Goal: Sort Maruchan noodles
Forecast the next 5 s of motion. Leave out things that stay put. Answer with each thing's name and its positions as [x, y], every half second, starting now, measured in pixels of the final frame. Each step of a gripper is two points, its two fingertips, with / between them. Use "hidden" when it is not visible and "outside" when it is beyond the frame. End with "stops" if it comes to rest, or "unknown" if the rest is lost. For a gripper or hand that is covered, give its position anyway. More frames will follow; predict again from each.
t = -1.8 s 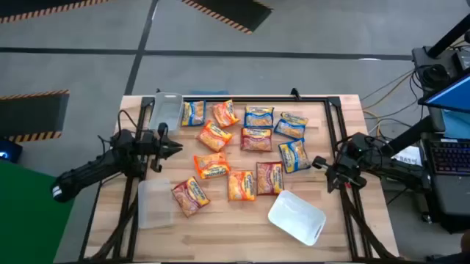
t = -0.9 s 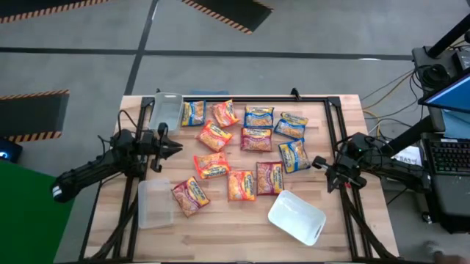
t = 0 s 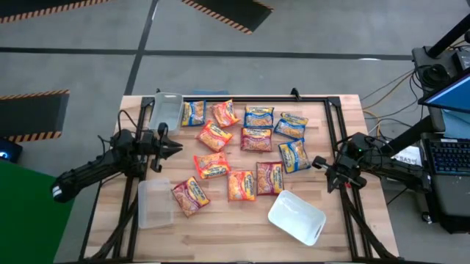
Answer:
robot's left gripper: [183, 146]/[183, 148] [183, 146]/[183, 148] [183, 146]/[183, 148] [183, 146]/[183, 148] [183, 146]/[183, 148] [182, 145]/[181, 146] [165, 118]/[164, 119] [159, 112]/[158, 113] [164, 115]/[164, 116] [201, 122]/[201, 123] [210, 137]/[211, 138]
robot's right gripper: [328, 192]/[328, 192] [328, 192]/[328, 192] [328, 192]/[328, 192] [328, 192]/[328, 192] [328, 192]/[328, 192] [309, 174]/[309, 174] [305, 148]/[305, 148] [297, 144]/[297, 144] [294, 141]/[294, 141] stops

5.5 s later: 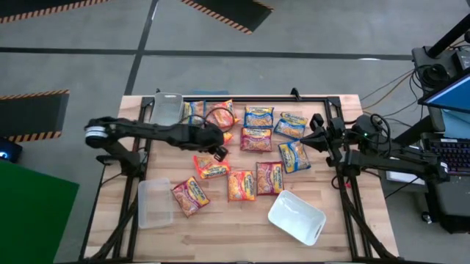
orange noodle packet: [214, 136] [214, 136] [214, 136] [215, 134] [214, 132] [206, 123] [189, 107] [175, 99] [170, 101] [171, 105] [173, 106]
robot's left gripper: [216, 143]/[217, 144] [220, 136]/[225, 141] [218, 137]/[226, 144] [216, 138]/[220, 142] [219, 139]/[219, 139] [217, 125]/[217, 126] [195, 104]/[195, 104] [179, 92]/[179, 92] [170, 99]/[171, 99] [173, 100]/[174, 100] [174, 100]/[175, 100]

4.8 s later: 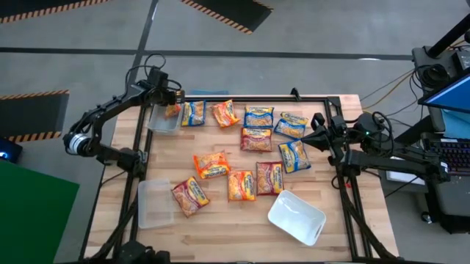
robot's left gripper: [174, 101]/[175, 100] [172, 100]/[176, 100] [186, 102]/[191, 103] [212, 129]/[216, 133] [223, 161]/[224, 168] [222, 170]/[221, 177] [213, 147]/[215, 154] stops
robot's right gripper: [294, 140]/[294, 140] [294, 140]/[294, 140] [294, 140]/[294, 140] [294, 140]/[294, 140] [294, 140]/[294, 140] [289, 125]/[289, 125] [269, 125]/[269, 125] [262, 117]/[262, 117] [267, 110]/[267, 110] [266, 115]/[272, 112] [262, 116]/[272, 113]

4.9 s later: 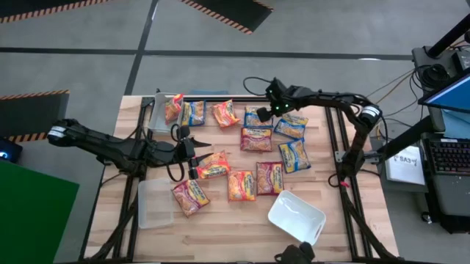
blue noodle packet: [258, 117] [257, 117] [254, 118] [252, 121] [248, 131] [249, 188] [303, 222] hidden hidden hidden hidden
robot's right gripper: [261, 116]/[271, 112] [260, 118]/[269, 115] [260, 115]/[261, 115] [257, 108]/[258, 108] [255, 127]/[255, 127] [261, 184]/[261, 184] [304, 215]/[304, 215] [299, 208]/[299, 208] [299, 204]/[299, 204] [297, 201]/[297, 200] [294, 201]/[294, 201]

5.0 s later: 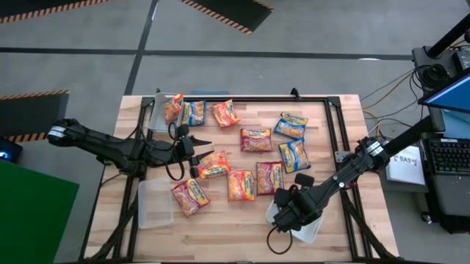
robot's left gripper: [212, 143]/[214, 150] [212, 143]/[214, 150] [212, 143]/[214, 150] [213, 144]/[215, 151] [221, 145]/[223, 151] [231, 151]/[233, 157] [238, 147]/[242, 152] [239, 139]/[244, 141] [242, 136]/[250, 138] stops
robot's right gripper: [294, 201]/[294, 201] [292, 201]/[292, 200] [296, 203]/[297, 198] [284, 188]/[285, 184] [271, 177]/[271, 175] [273, 165]/[273, 163] [288, 159]/[288, 157] [293, 159]/[293, 157] stops

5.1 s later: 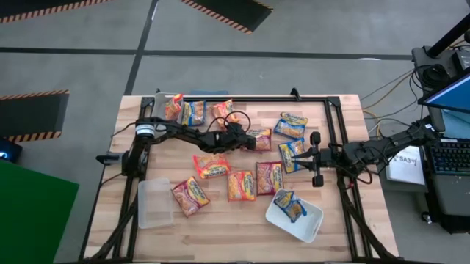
dark red noodle packet: [256, 140] [256, 139] [251, 134] [238, 141] [203, 164] [170, 195] [157, 204] [151, 205] [154, 197] [161, 197] [164, 198]
robot's left gripper: [244, 136]/[251, 138] [249, 136]/[249, 136] [253, 125]/[253, 125] [242, 140]/[242, 140] [187, 152]/[187, 152] [173, 184]/[173, 184] [154, 193]/[154, 193] [149, 194]/[149, 194] [148, 186]/[148, 186] [162, 187]/[163, 188] [173, 186]/[178, 190]

